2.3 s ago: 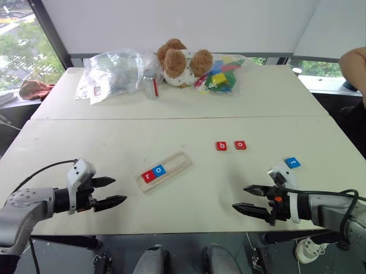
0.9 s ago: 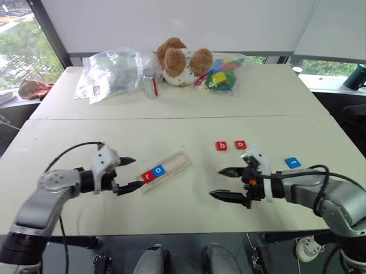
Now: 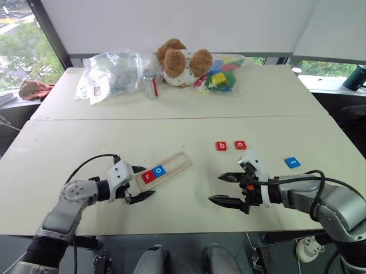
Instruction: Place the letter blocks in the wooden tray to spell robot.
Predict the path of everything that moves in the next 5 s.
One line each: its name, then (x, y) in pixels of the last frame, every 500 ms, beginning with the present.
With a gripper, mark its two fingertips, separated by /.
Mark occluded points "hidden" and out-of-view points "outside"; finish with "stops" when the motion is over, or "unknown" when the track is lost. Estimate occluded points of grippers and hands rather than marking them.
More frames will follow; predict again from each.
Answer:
wooden tray: (164, 171) (182, 173) (196, 171) (199, 170) (198, 170) (197, 170) (194, 170) (193, 170) (195, 170) (196, 170) (198, 170)
red letter r block: (149, 176) (165, 174) (179, 169) (183, 167) (182, 167) (181, 167) (178, 167) (178, 167) (179, 167) stops
blue letter o block: (159, 171) (176, 172) (191, 169) (194, 167) (193, 167) (192, 167) (189, 167) (189, 167) (190, 167) stops
red letter b block: (221, 146) (221, 146) (221, 146) (227, 146) (237, 145) (247, 145) (253, 168) (252, 170) (253, 170) (254, 170) (228, 164)
left gripper: (146, 168)/(156, 191) (162, 166)/(166, 186) (178, 160)/(178, 182) (176, 155)/(177, 178) (168, 151)/(171, 175) (160, 146)/(165, 172) (168, 145)/(172, 171) (162, 144)/(164, 170) (162, 150)/(164, 176) (160, 153)/(163, 179) (151, 152)/(155, 177)
right gripper: (217, 178)/(208, 198) (238, 162)/(223, 177) (244, 144)/(222, 154) (242, 140)/(221, 147) (248, 142)/(231, 148) (253, 143)/(241, 148) (260, 167)/(244, 167) (278, 143)/(254, 147) (267, 157)/(257, 173) (258, 164)/(255, 179) (228, 158)/(227, 170)

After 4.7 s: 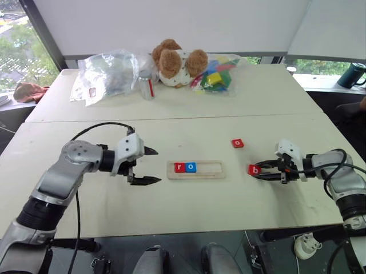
wooden tray: (196, 170) (200, 170) (196, 170) (196, 170) (194, 170) (194, 166) (194, 163) stops
blue letter o block: (190, 167) (194, 168) (191, 167) (191, 167) (186, 167) (186, 164) (186, 161) stops
red letter b block: (254, 170) (210, 160) (206, 164) (202, 167) (197, 167) (197, 164) (197, 161) stops
left gripper: (158, 154)/(162, 179) (146, 151)/(151, 175) (146, 152)/(152, 176) (149, 151)/(154, 175) (149, 150)/(156, 174) (149, 150)/(156, 174) (150, 149)/(157, 173) (150, 149)/(157, 172) stops
right gripper: (254, 165)/(253, 176) (210, 154)/(209, 166) (206, 158)/(206, 170) (201, 160)/(202, 172) (197, 160)/(197, 172) (201, 150)/(200, 166) (205, 139)/(204, 160) (202, 139)/(201, 160) (202, 136)/(201, 157) (198, 143)/(198, 167) (214, 129)/(208, 149)

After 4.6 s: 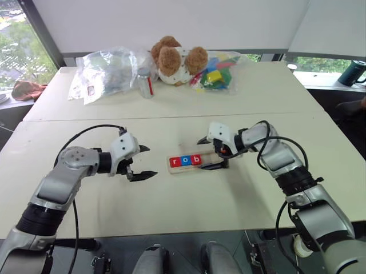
red letter o block: hidden hidden (238, 142) (236, 142) (236, 142) (241, 147) (249, 161) (252, 165) (253, 166) (250, 165) (230, 156)
left gripper: (150, 150)/(158, 172) (152, 147)/(160, 171) (154, 144)/(162, 169) (162, 138)/(168, 163) (162, 142)/(169, 167) (163, 143)/(170, 167) (166, 142)/(171, 167) (165, 146)/(169, 171) (162, 151)/(166, 176) (159, 153)/(163, 178) (158, 152)/(162, 177)
right gripper: (197, 144)/(198, 167) (219, 125)/(211, 144) (241, 106)/(223, 122) (253, 131)/(231, 135) (247, 138)/(229, 143) (247, 145)/(235, 147) (256, 159)/(242, 159) (253, 154)/(241, 167) (250, 154)/(243, 172) (248, 157)/(246, 172) (230, 150)/(229, 161)

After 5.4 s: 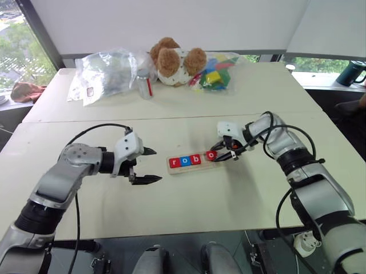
red letter o block: (211, 155) (205, 158) (204, 159) stops
blue letter t block: hidden hidden hidden hidden hidden hidden (287, 159) hidden hidden hidden (254, 155)
left gripper: (157, 153)/(162, 178) (156, 154)/(162, 178) (155, 154)/(162, 178) (154, 154)/(161, 178) (162, 153)/(168, 177) (172, 152)/(178, 176) (180, 151)/(186, 176) (179, 153)/(186, 178) stops
right gripper: (210, 150)/(212, 161) (204, 151)/(205, 163) (200, 149)/(204, 165) (196, 146)/(202, 167) (228, 147)/(225, 165) (268, 151)/(254, 164) (298, 157)/(273, 164) (293, 153)/(271, 158) (289, 150)/(269, 152) (275, 151)/(261, 154) (260, 154)/(249, 159)

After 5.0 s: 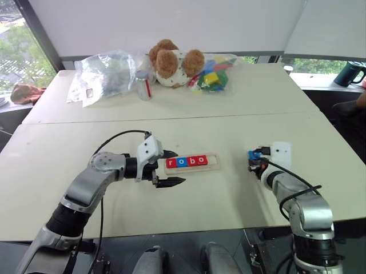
blue letter t block: (254, 155) (237, 162) (237, 162) (237, 162) (235, 163) (216, 156) (213, 159) (210, 160) (212, 161) (209, 161) (208, 161)
left gripper: (178, 155)/(186, 180) (177, 155)/(184, 179) (166, 148)/(171, 172) (156, 152)/(160, 176) (151, 152)/(156, 176) (150, 151)/(155, 175) (151, 153)/(157, 176) stops
right gripper: (260, 154)/(249, 159) (246, 159)/(225, 167) (251, 148)/(237, 170) (242, 150)/(242, 172) (236, 158)/(236, 170) (217, 150)/(218, 162) (213, 153)/(214, 164) (209, 155)/(212, 167) (212, 139)/(216, 161) stops

